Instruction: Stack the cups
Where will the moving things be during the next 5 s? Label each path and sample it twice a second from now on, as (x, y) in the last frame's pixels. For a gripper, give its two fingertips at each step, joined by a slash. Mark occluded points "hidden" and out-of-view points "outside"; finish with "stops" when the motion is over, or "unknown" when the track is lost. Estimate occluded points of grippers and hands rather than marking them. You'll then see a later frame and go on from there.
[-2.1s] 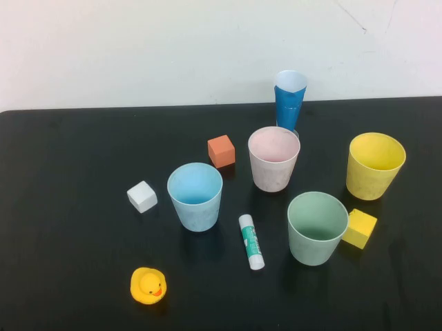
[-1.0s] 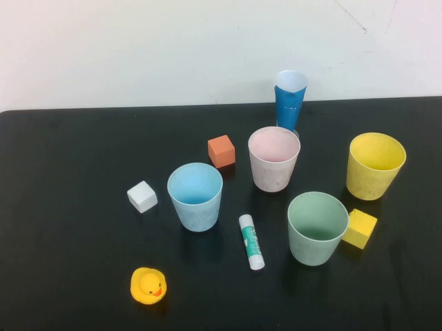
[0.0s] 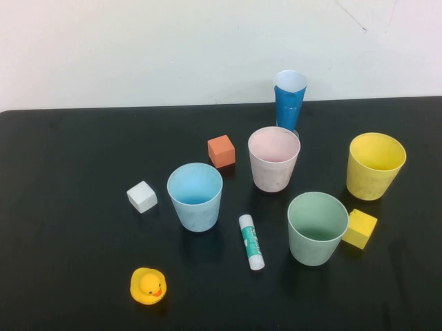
light blue cup: (195, 197) (195, 197) (195, 197) (195, 197) (196, 193) (203, 173) (235, 143) (267, 113) (274, 118) (274, 132) (275, 146)
robot's left gripper: outside outside (36, 223)/(36, 223) (104, 154)/(132, 156) (171, 176)/(194, 187) (202, 157)/(204, 158) (264, 121)/(266, 123) (273, 88)/(276, 90) (267, 119)/(273, 124) (266, 72)/(270, 76) (191, 26)/(191, 26)
robot's right gripper: outside outside outside outside outside outside outside outside outside outside (422, 160)/(427, 155)

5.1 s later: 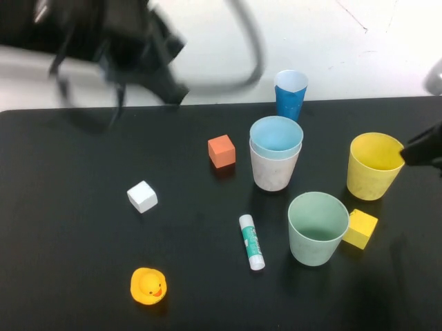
yellow cup: (375, 165) (375, 165) (374, 159) (352, 170) (331, 202) (307, 202) (286, 142) (279, 109) (275, 133) stops
pale green cup: (317, 228) (317, 228) (317, 228) (317, 228) (317, 230) (303, 212) (280, 152) (277, 118) (274, 142) stops
robot's left gripper: (174, 51)/(174, 52) (106, 184)/(106, 184) (69, 174)/(69, 174) (68, 165)/(69, 166) (68, 166)/(69, 167) (68, 172)/(68, 172) (65, 214)/(66, 214) (76, 241)/(76, 242) (77, 201)/(77, 201) outside outside
robot's right gripper: (404, 159)/(411, 151) (380, 149)/(400, 129) (382, 144)/(383, 142) (351, 145)/(352, 143) (332, 185)/(333, 182) (310, 212)/(315, 203) (269, 86)/(270, 84) (285, 104)/(286, 102) (285, 100)/(293, 86) outside outside

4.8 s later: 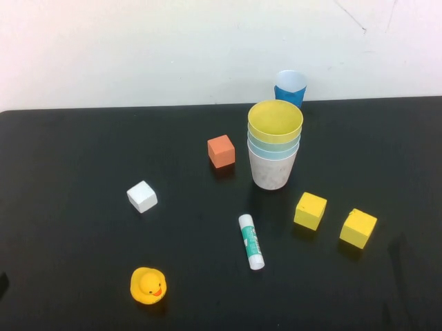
robot's left gripper: outside outside outside (0, 323)/(1, 323) outside outside outside stops

